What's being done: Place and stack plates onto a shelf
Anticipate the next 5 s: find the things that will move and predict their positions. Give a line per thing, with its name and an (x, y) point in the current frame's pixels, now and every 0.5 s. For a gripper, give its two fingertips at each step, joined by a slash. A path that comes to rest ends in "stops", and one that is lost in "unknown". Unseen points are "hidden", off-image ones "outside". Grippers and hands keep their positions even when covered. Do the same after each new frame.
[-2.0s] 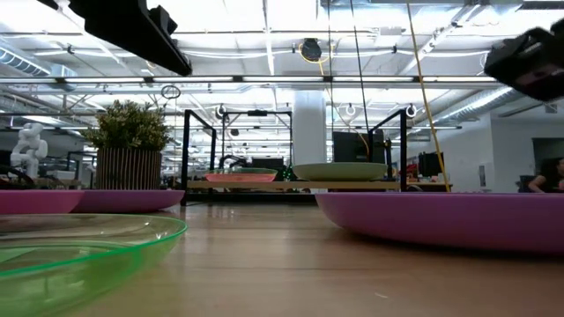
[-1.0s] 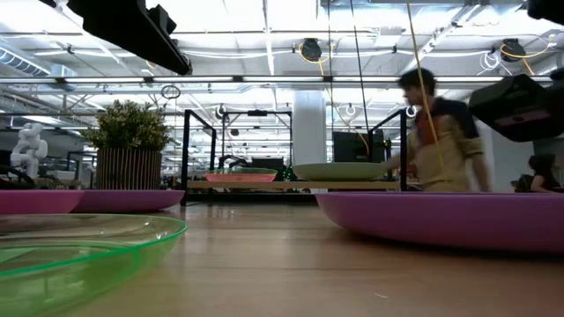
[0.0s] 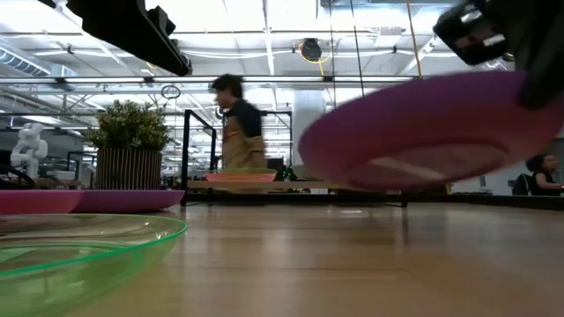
purple plate: (434, 132) (388, 86) (350, 55) (336, 61) (333, 74) (329, 101) (341, 137) (343, 151) (344, 156) (341, 165) (341, 166)
robot's left gripper: (184, 72)/(177, 68) (181, 72)/(173, 68) (174, 68)/(165, 63) (174, 68)/(165, 63) (174, 68)/(165, 63) (174, 69)/(165, 64) (174, 69)/(166, 63) (174, 68)/(166, 63) (174, 68)/(166, 62) (174, 69)/(166, 63) (138, 115)/(132, 113)
robot's right gripper: (536, 103)/(535, 103) (443, 47)/(443, 47) (392, 36)/(391, 36) (358, 37)/(358, 37) (345, 61)/(345, 61) (334, 89)/(334, 89) (348, 131)/(348, 131) (351, 146)/(351, 146) (352, 148)/(352, 147) (348, 119)/(346, 117) (371, 42)/(366, 48)

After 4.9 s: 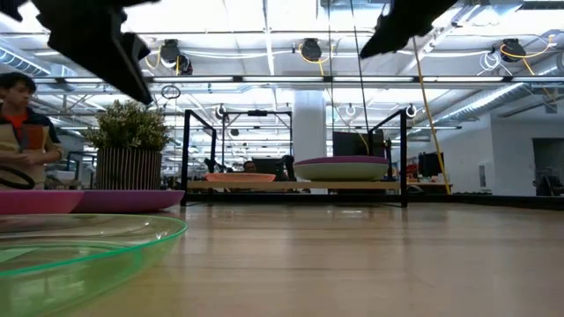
purple plate: (107, 201) (107, 201) (100, 196) (101, 199) (101, 201) (104, 200) (122, 171) (182, 86) (196, 82) (265, 63) (290, 86)
robot's left gripper: (147, 104)/(140, 101) (105, 166)/(99, 168) (113, 184)/(102, 191) (125, 174)/(113, 178) (113, 183)/(100, 187) (97, 204)/(93, 206) (111, 158)/(110, 158) (162, 59)/(161, 59) (176, 59)/(175, 59) (254, 46)/(254, 46) (299, 70)/(299, 71)
robot's right gripper: (365, 53)/(360, 58) (409, 9)/(397, 19) (435, 30)/(419, 39) (434, 29)/(418, 39) (431, 25)/(416, 35) (431, 25)/(416, 35) (432, 26)/(416, 35) (433, 29)/(418, 38) (471, 19)/(451, 33) (478, 15)/(456, 31) (481, 22)/(459, 37)

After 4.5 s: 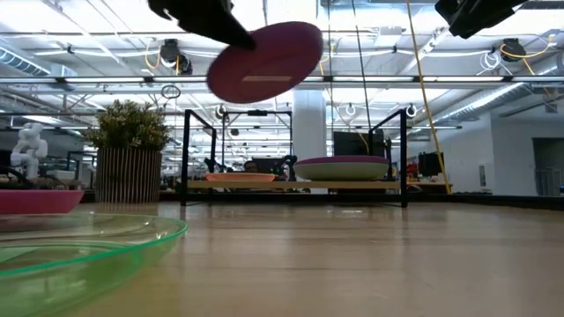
purple plate: (265, 63) (290, 86) (314, 110) (335, 132) (340, 143) (341, 152) (340, 159) stops
robot's left gripper: (254, 46)/(254, 46) (299, 70)/(299, 71) (333, 99)/(333, 100) (342, 129)/(343, 130) (345, 141)/(346, 141) (337, 133)/(341, 138) (313, 102)/(317, 102) (241, 68)/(236, 59) (186, 59)/(173, 46) (179, 53)/(165, 39) (179, 53)/(165, 39)
robot's right gripper: (478, 15)/(456, 31) (481, 22)/(459, 37) (493, 31)/(471, 45) (500, 25)/(476, 41) (502, 19)/(478, 35) (501, 18)/(478, 35) (529, 5)/(501, 27) outside outside outside outside

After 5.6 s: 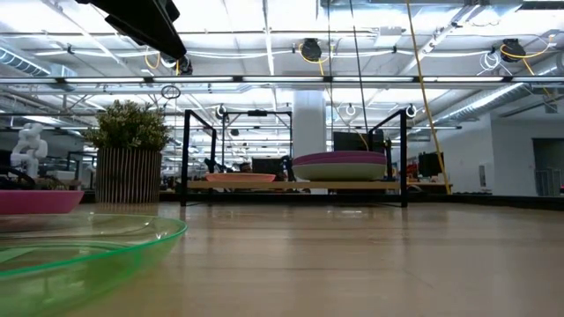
translucent orange plate: hidden (562, 202) (454, 61) (367, 74) (280, 88) (256, 107) (248, 128) (248, 143) (248, 158) (248, 170) (248, 170)
robot's left gripper: (179, 53)/(165, 39) (179, 53)/(165, 39) (154, 39)/(134, 20) (127, 18)/outside (117, 8)/outside (122, 6)/outside (132, 10)/outside (132, 10)/outside (132, 10)/outside (132, 9)/outside (147, 20)/(132, 4)
robot's right gripper: outside outside (511, 29)/(511, 29) (343, 40)/(343, 40) (284, 73)/(284, 73) (265, 101)/(265, 101) (261, 117)/(261, 117) (263, 131)/(263, 131) (265, 133)/(264, 132) (265, 128)/(265, 125) (281, 131)/(278, 129)

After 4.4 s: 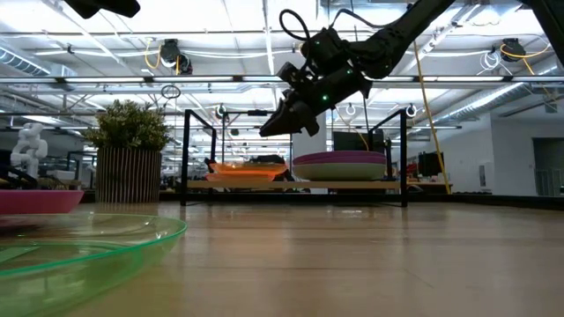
translucent orange plate: (248, 170) (248, 170) (247, 171) (247, 167) (246, 150) (246, 132) (245, 141) (242, 166) (240, 176) stops
robot's left gripper: (132, 10)/outside (136, 15)/outside (186, 64)/(181, 60) (197, 58)/(192, 54) (197, 58)/(192, 54) (197, 58)/(192, 53) (202, 52)/(197, 46) (203, 50)/(198, 44) (190, 47)/(183, 37) outside outside
robot's right gripper: (265, 132)/(264, 129) (278, 125)/(276, 123) (285, 161)/(281, 157) (282, 175)/(280, 172) (271, 166)/(271, 166) (247, 122)/(247, 122) (250, 134)/(250, 134) (251, 142)/(251, 141) (262, 112)/(260, 111) (335, 38)/(330, 43) (416, 26)/(404, 36)

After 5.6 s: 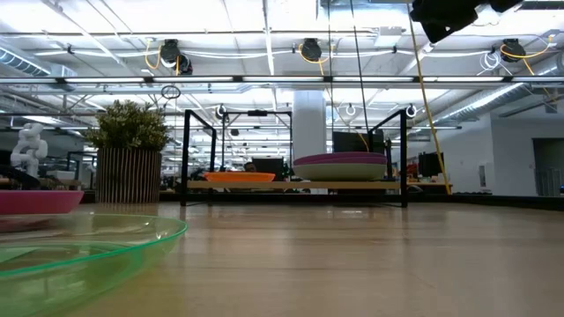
translucent green plate: (18, 261) (18, 261) (24, 260) (55, 260) (67, 259) (83, 257) (103, 253) (152, 246) (169, 246) stops
robot's left gripper: outside outside outside outside outside outside outside (24, 208)/outside (5, 175)/outside outside (28, 179)/outside

